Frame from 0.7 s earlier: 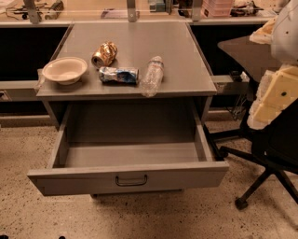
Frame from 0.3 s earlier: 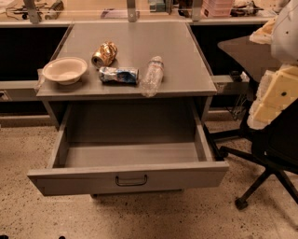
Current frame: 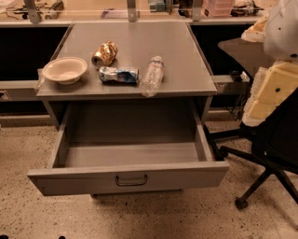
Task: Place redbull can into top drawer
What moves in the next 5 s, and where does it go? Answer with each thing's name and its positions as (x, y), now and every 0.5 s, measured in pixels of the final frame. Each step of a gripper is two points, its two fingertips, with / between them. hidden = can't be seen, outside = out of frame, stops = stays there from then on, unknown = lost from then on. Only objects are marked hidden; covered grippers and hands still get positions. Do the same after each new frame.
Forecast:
blue and silver Red Bull can: (119, 76) (119, 76) (119, 76) (119, 76) (119, 76) (119, 76) (119, 76) (117, 77) (111, 78) (99, 87) (92, 100)
robot gripper with yellow fingers: (250, 123)/(243, 36) (212, 101)/(202, 34) (170, 80)/(161, 32) (148, 78)/(141, 35) (134, 79)/(129, 42) (126, 82)/(123, 50) (124, 85)/(121, 59) (122, 85)/(120, 68) (117, 86)/(115, 72) (106, 93)/(103, 79) (99, 106)/(95, 92)

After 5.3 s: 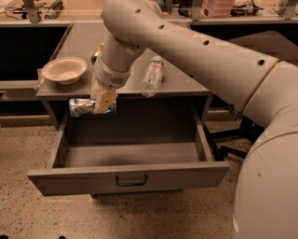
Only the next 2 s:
blue and silver Red Bull can: (93, 107) (94, 126) (101, 144) (104, 151) (106, 157)
robot gripper with yellow fingers: (98, 112)/(95, 98) (99, 131)/(96, 118) (106, 149)/(104, 137) (108, 155)/(106, 143) (110, 162)/(109, 150)

